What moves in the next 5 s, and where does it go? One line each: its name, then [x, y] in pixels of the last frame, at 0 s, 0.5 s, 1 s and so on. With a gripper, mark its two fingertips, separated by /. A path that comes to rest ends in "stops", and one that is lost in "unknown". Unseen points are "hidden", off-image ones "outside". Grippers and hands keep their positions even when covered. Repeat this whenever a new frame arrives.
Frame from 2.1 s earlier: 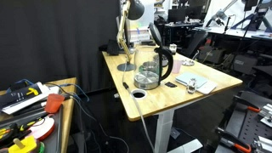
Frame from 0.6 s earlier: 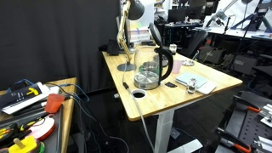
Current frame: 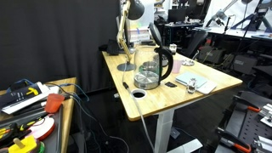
gripper: [203, 12]/[198, 12] [178, 31]/[174, 36] [165, 46]/[163, 52] [164, 46]/[162, 52] [149, 49]/[142, 55] [134, 53]/[126, 61] [129, 61]/[120, 69] [128, 66]/[120, 73] [127, 70]/[123, 72] [123, 71]/[123, 71] [125, 72]/[125, 72]

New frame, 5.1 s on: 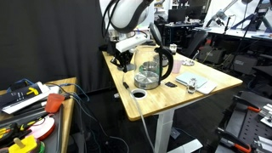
gripper: [125, 72]/[125, 72] [125, 72]/[125, 72] [125, 72]/[125, 72] [125, 74]/[125, 74] [123, 76]/[123, 76] [124, 79]/[124, 80] [125, 81]/[125, 81] stops

